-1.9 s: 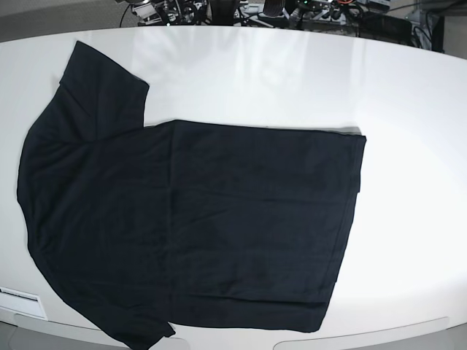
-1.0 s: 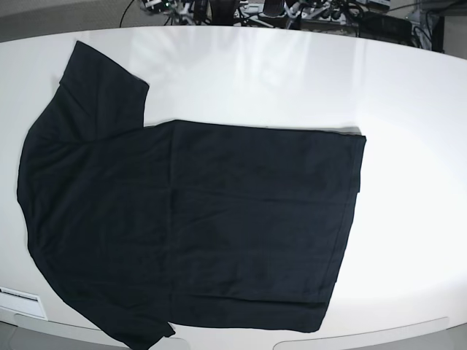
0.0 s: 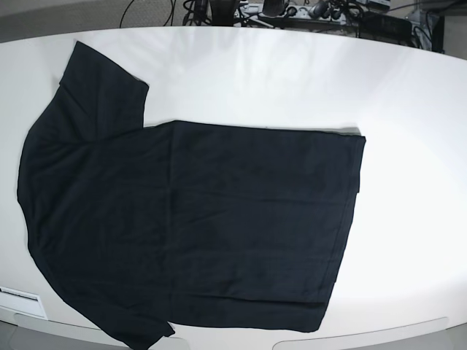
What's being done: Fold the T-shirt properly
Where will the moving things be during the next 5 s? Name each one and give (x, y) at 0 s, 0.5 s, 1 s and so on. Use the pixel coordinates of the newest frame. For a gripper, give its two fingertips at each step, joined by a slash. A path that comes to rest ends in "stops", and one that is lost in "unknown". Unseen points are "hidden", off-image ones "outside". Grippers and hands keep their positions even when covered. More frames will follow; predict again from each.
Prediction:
black T-shirt: (177, 211) (177, 211) (177, 211) (177, 211) (177, 212) (177, 213) (177, 214) (180, 203) (181, 184) (180, 166) (180, 169)
robot's left gripper: outside (352, 22)/(352, 22) (343, 85)/(343, 85) (369, 131)/(366, 107) (349, 148)/(350, 124) (327, 144)/(327, 142) (328, 147)/(328, 145) (336, 144)/(336, 142) (341, 85)/(341, 83) (343, 61)/(343, 59) (338, 110)/(338, 108)
robot's right gripper: outside (91, 5)/(89, 5) (116, 68)/(115, 69) (117, 80)/(116, 81) (120, 79)/(119, 80) (137, 60)/(114, 80) (124, 67)/(104, 84) (106, 83)/(104, 84) (74, 53)/(72, 55) (67, 26)/(64, 27) (66, 114)/(64, 117)

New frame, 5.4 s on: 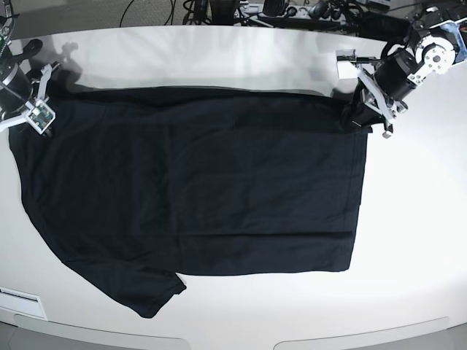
black T-shirt: (180, 184) (180, 186) (180, 187) (180, 189) (180, 191) (180, 191) (180, 191) (183, 188) (191, 174) (191, 156) (184, 133)
robot's left gripper: (338, 123)/(338, 121) (339, 132)/(339, 131) (342, 139)/(342, 138) (342, 151)/(340, 147) (352, 161)/(343, 152) (356, 162)/(355, 162) (342, 171)/(341, 171) (322, 162)/(321, 162) (327, 125)/(326, 124) (334, 88)/(334, 88) (325, 67)/(325, 66)
robot's right gripper: (55, 137)/(54, 139) (54, 145)/(52, 147) (65, 162)/(63, 164) (67, 168)/(57, 177) (85, 165)/(65, 184) (74, 167)/(73, 168) (69, 153)/(68, 154) (66, 136)/(65, 136) (74, 101)/(73, 101) (62, 64)/(61, 65) (55, 46)/(55, 47)

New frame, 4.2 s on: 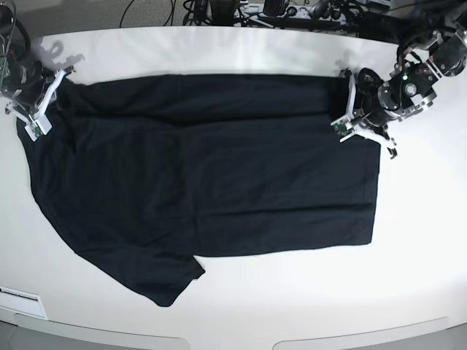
black T-shirt: (195, 169) (188, 147) (181, 124) stops
robot's left gripper: (334, 108)/(334, 108) (330, 83)/(330, 82) (328, 73)/(328, 73) (331, 78)/(331, 78) (333, 106)/(333, 105) (421, 244)/(420, 243) (409, 216)/(399, 222) (344, 204)/(336, 209) (336, 199)/(335, 200) stops
robot's right gripper: (73, 89)/(72, 89) (57, 48)/(57, 49) (53, 43)/(52, 43) (47, 43)/(46, 43) (35, 84)/(34, 85) (36, 86)/(35, 87) (36, 88)/(35, 88) (37, 94)/(36, 94) (34, 154)/(24, 159) (51, 201)/(36, 200) (68, 216)/(57, 211)

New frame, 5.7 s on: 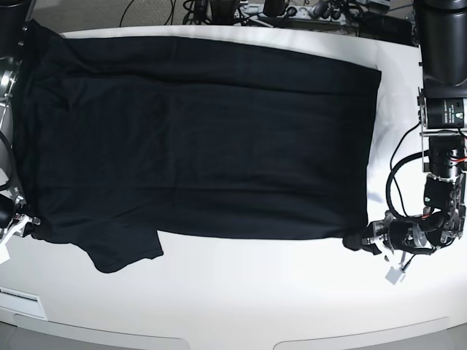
black T-shirt: (185, 141) (182, 126) (182, 119) (181, 115) (181, 113) (181, 110) (182, 109) (185, 109) (188, 110) stops
robot's left gripper: (345, 246)/(343, 246) (341, 209)/(340, 209) (352, 219)/(351, 220) (349, 207)/(348, 207) (355, 209)/(354, 209) (345, 184)/(344, 183) (359, 168)/(357, 167) (363, 169)/(349, 158) stops
robot's right gripper: (49, 240)/(47, 240) (45, 196)/(43, 196) (40, 178)/(38, 179) (41, 167)/(39, 167) (42, 167)/(40, 167) (41, 166)/(39, 166) (43, 168)/(41, 168) (64, 184)/(50, 190) (85, 203)/(64, 207) (92, 200)/(72, 200) (106, 214)/(105, 214)

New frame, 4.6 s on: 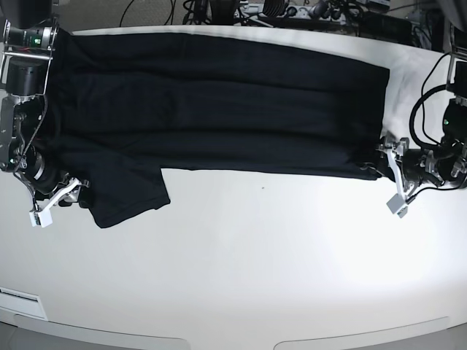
black T-shirt: (188, 110) (190, 110) (193, 107) (196, 104) (196, 104) (197, 102) (198, 101) (198, 101) (198, 101) (174, 115) (145, 126)
robot's left gripper: (364, 166)/(350, 156) (364, 166)/(350, 156) (364, 166)/(350, 155) (364, 166)/(351, 155) (365, 166)/(351, 155) (369, 165)/(356, 155) (376, 168)/(362, 157) (393, 162)/(380, 152) (436, 180)/(422, 172) (428, 177)/(428, 176) (430, 196)/(430, 196)
robot's right gripper: (99, 203)/(79, 203) (110, 218)/(109, 219) (131, 147)/(130, 149) (136, 83)/(135, 85) (116, 71)/(115, 73) (97, 68)/(96, 70) (90, 73)/(79, 90) (113, 67)/(101, 95) (98, 135)/(88, 144) (108, 108)/(107, 108) (66, 134)/(65, 134)

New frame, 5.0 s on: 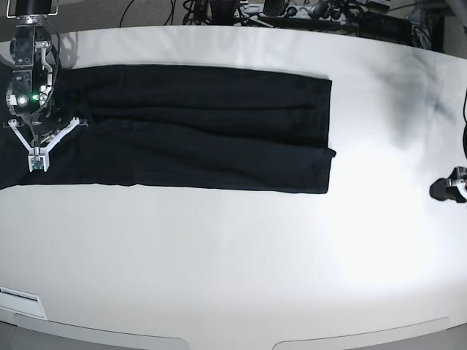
black T-shirt: (145, 126) (177, 122) (177, 122) (177, 122) (179, 121) (198, 125) (218, 132) (208, 135) (190, 135) (170, 132) (169, 132)
robot's left gripper: (430, 196)/(430, 196) (398, 171)/(387, 169) (373, 141)/(363, 140) (340, 137)/(331, 136) (315, 134)/(314, 134) (349, 145)/(349, 145) (380, 171)/(379, 170) (359, 185)/(358, 185) (302, 181)/(302, 181) (243, 171)/(243, 171) (224, 175)/(216, 160)
robot's right gripper: (66, 134)/(65, 134) (90, 151)/(67, 155) (92, 150)/(69, 154) (91, 150)/(68, 154) (91, 150)/(68, 154) (94, 177)/(71, 185) (98, 140)/(97, 141) (98, 137)/(97, 137) (99, 136)/(98, 136) (100, 134)/(100, 135) (106, 131)/(98, 134)

